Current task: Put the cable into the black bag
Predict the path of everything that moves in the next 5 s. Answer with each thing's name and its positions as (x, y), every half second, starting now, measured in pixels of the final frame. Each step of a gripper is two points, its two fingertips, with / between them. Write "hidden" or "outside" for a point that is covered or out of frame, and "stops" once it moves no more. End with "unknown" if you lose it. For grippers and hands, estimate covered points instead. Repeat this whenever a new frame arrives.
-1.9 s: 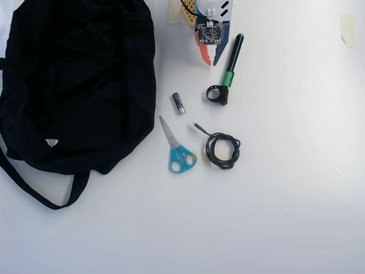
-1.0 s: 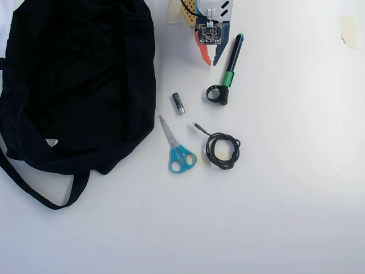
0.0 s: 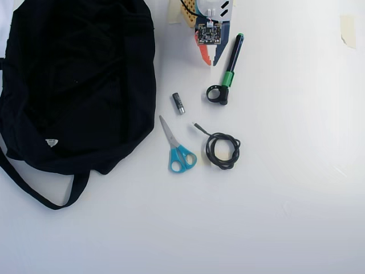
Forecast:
gripper: (216, 67)/(215, 67) (218, 78)/(218, 78) (222, 93)/(222, 93) (220, 116)/(220, 116) (220, 143)/(220, 143) (225, 149)/(225, 149) (223, 149)/(223, 149) (212, 130)/(212, 130) (211, 100)/(211, 100) (219, 93)/(219, 93) (219, 99)/(214, 103)

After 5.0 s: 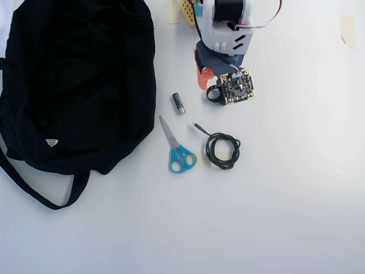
coiled black cable: (221, 149) (221, 149) (221, 149) (221, 149) (221, 149) (221, 149) (221, 149) (222, 149) (225, 147) (228, 143) (226, 136)
gripper: (219, 99)/(214, 103) (216, 122)/(201, 135) (216, 141)/(200, 154) (217, 154)/(209, 161) (223, 154)/(216, 160) (222, 152)/(215, 158) (221, 151)/(214, 157) (221, 152)/(215, 158) (221, 152)/(220, 153) (224, 150)/(223, 151) (213, 147)/(212, 148)

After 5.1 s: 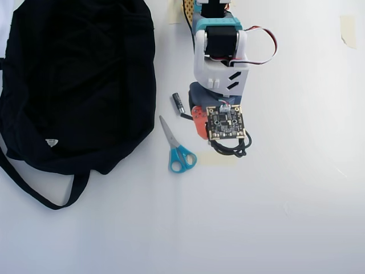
coiled black cable: (226, 134) (217, 132) (214, 122) (213, 107) (167, 83) (103, 63) (83, 53) (84, 50) stops
gripper: (215, 146)/(214, 146) (200, 142)/(199, 143) (207, 142)/(206, 143) (211, 126)/(210, 126) (160, 89)/(159, 89) (83, 55)/(82, 54) (93, 82)/(82, 78) (210, 107)/(210, 107) (219, 84)/(219, 84) (210, 77)/(210, 77) (209, 67)/(209, 67)

